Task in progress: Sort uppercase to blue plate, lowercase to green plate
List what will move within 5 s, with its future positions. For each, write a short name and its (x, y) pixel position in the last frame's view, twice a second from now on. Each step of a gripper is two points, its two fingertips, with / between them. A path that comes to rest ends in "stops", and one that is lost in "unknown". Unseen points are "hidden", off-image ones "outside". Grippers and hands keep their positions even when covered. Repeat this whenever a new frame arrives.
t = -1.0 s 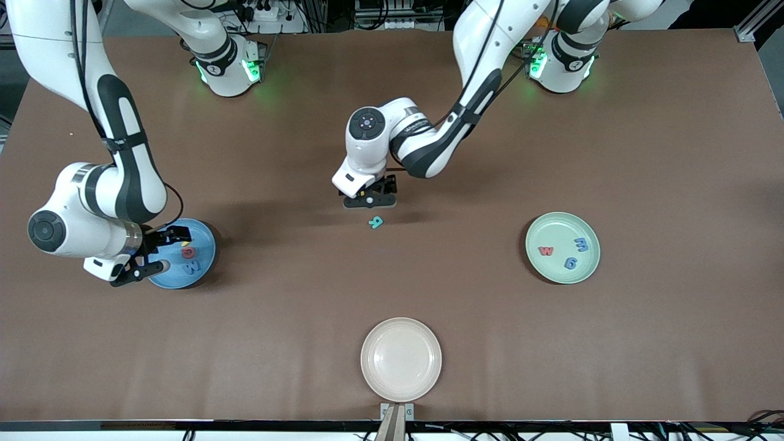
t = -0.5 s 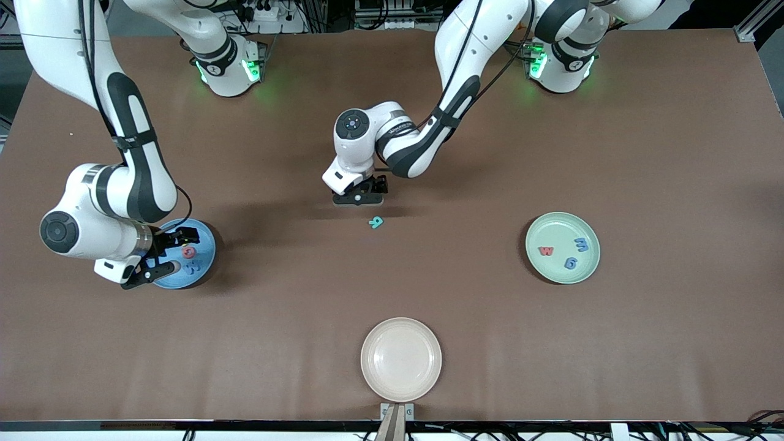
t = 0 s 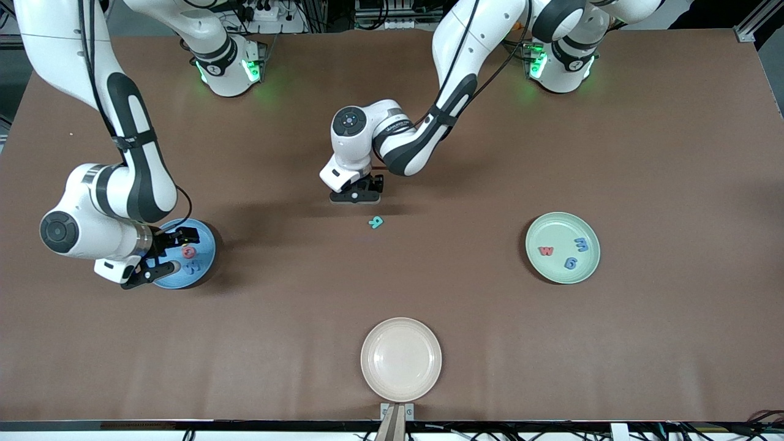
robot's left gripper: (345, 196)/(370, 195) (348, 197)/(367, 197) (352, 197)/(361, 197) (361, 212)/(370, 212) (435, 234)/(445, 235) (528, 247)/(538, 249) (552, 244)/(562, 246) (555, 245)/(588, 251) (578, 236)/(624, 243) (598, 194)/(651, 200) (612, 169)/(664, 173)
robot's right gripper: (166, 253)/(196, 240) (167, 253)/(197, 240) (172, 253)/(203, 241) (197, 252)/(228, 243) (242, 244)/(274, 239) (282, 230)/(315, 232) (320, 219)/(351, 230) (347, 223)/(372, 240) (363, 216)/(386, 236) stops

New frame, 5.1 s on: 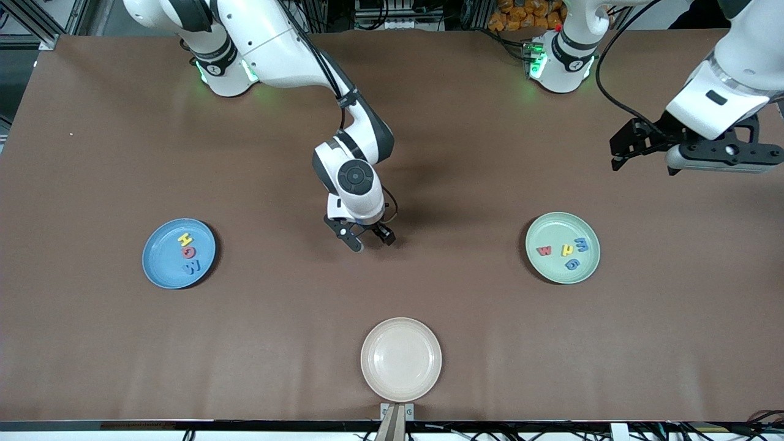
robot's left gripper: (615, 168)/(667, 172) (640, 159)/(694, 161) (644, 156)/(698, 157) (650, 156)/(704, 157) (647, 160)/(700, 160) (639, 160)/(692, 162) stops
robot's right gripper: (363, 218)/(385, 239) (364, 216)/(386, 237) (372, 221)/(384, 233) (375, 224)/(382, 230) (337, 236)/(345, 242) (259, 249)/(269, 251) (193, 247)/(203, 246) (173, 243)/(184, 242) (153, 243)/(186, 237) (124, 218)/(163, 209) (86, 191)/(133, 178)

